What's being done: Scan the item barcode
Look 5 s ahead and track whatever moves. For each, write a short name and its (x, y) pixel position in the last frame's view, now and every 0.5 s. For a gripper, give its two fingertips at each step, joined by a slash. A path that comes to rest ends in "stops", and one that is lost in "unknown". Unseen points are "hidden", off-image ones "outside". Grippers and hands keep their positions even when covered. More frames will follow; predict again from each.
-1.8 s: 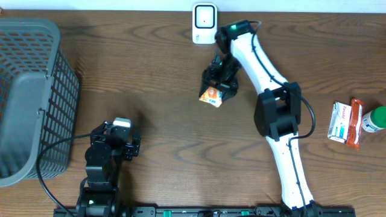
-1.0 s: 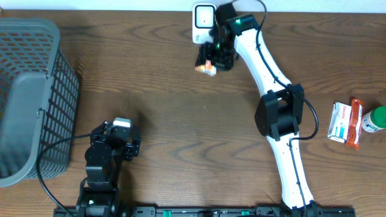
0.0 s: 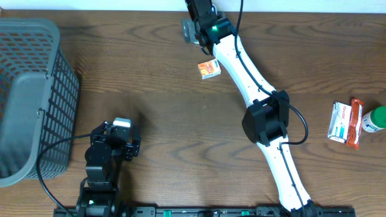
small orange and white packet: (209, 69) hidden hidden hidden (212, 90) (212, 90) (213, 91) (213, 91) hidden hidden hidden
robot's right gripper: (191, 31)/(217, 26) (203, 63)/(230, 57) (195, 71)/(219, 67) (199, 77)/(216, 75) (203, 91)/(222, 90) (204, 77)/(228, 81) (199, 90)/(226, 88) (201, 93)/(226, 91) (201, 93)/(225, 91) stops

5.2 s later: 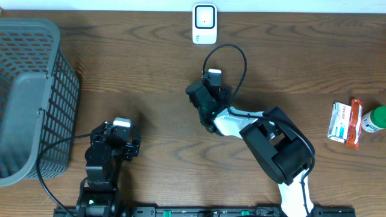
small orange and white packet: hidden hidden hidden (214, 128) (210, 128) (210, 128) (210, 128) (210, 132) (211, 137) stops
robot's right gripper: (200, 91)/(223, 92) (206, 90)/(222, 92) (206, 100)/(218, 99) (203, 135)/(222, 131) (194, 131)/(220, 125) (194, 128)/(220, 120) (196, 126)/(224, 116) (204, 135)/(232, 128) (200, 136)/(228, 129) (199, 137)/(230, 139) (195, 126)/(221, 140)

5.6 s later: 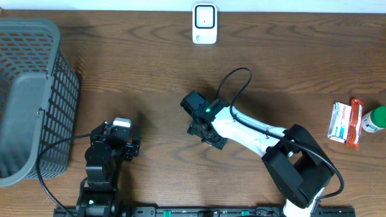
small orange and white packet: (209, 138) (200, 124) (193, 72) (190, 43) (201, 25) (206, 16) (204, 20) (204, 25) (215, 31) (227, 37) (260, 57)
robot's right gripper: (197, 133)/(216, 143) (187, 124)/(203, 134) (185, 56)/(192, 71) (182, 33)/(180, 49) (193, 5)/(188, 22) (202, 4)/(196, 23) (195, 14)/(194, 30) (194, 25)/(196, 41) (199, 32)/(199, 33) (212, 50)/(212, 50) (288, 72)/(288, 72)

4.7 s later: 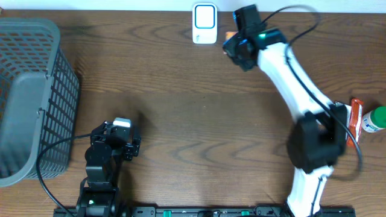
small orange and white packet: (231, 40) (280, 69) (329, 99) (359, 117) stops
robot's right gripper: (237, 54)/(237, 54) (333, 87)/(333, 87) (354, 107)/(359, 117) outside (385, 118)/outside outside outside (352, 135)/(372, 135) (322, 116)/(317, 130) (322, 118)/(307, 130) (317, 116)/(310, 129)

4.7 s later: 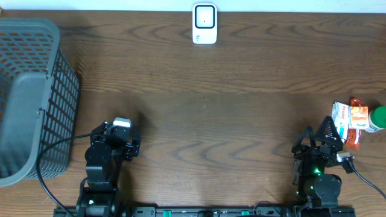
robot's left gripper: (106, 123)/(133, 128) (106, 122)/(133, 128) (106, 122)/(133, 128) (106, 122)/(133, 128) (106, 123)/(133, 128) (99, 109)/(129, 114) (91, 110)/(124, 113) (87, 115)/(119, 113) (94, 125)/(123, 123) stops
robot's right gripper: (326, 116)/(308, 126) (303, 116)/(317, 128) (294, 118)/(323, 126) stops

